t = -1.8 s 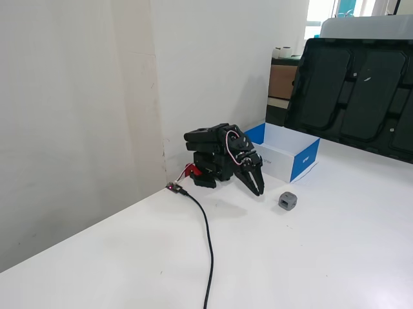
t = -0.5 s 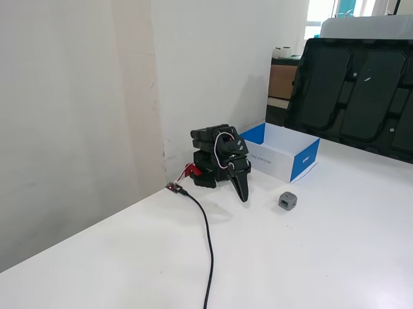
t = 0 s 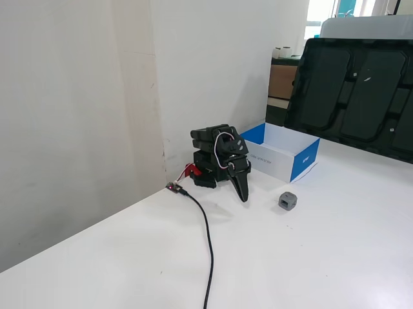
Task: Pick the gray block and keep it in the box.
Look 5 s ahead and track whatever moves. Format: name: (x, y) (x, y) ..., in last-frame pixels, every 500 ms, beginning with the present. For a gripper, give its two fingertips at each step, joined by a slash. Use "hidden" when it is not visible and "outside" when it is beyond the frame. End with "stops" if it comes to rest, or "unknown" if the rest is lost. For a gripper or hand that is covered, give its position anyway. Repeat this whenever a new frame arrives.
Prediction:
gray block: (288, 201) (288, 201) (288, 201) (288, 201) (288, 201) (288, 201) (288, 201) (288, 201) (287, 201) (286, 200) (292, 190)
gripper: (247, 202)/(247, 202) (253, 200)/(253, 200) (264, 193)/(265, 193) (269, 187)/(269, 187) (270, 182)/(270, 182) (276, 182)/(287, 181) (278, 184)/(291, 185) (280, 191)/(295, 196) (281, 199)/(297, 205) (281, 201)/(291, 205) (288, 196)/(297, 198)

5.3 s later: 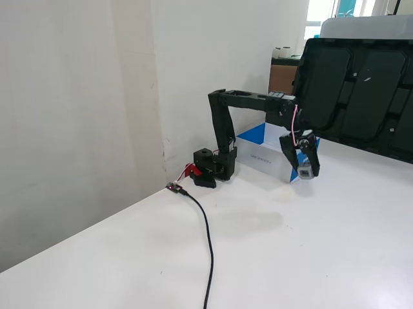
gray block: (306, 170) (303, 125) (281, 118) (286, 135) (290, 153) (292, 160) stops
gripper: (302, 175)/(312, 176) (298, 133)/(307, 130) (277, 126)/(284, 122) (277, 129)/(290, 123) (285, 138)/(285, 138) (292, 155)/(292, 155) (276, 180)/(276, 180) (268, 192)/(268, 192) (265, 193)/(265, 193) (264, 194)/(264, 194) (260, 196)/(260, 196)

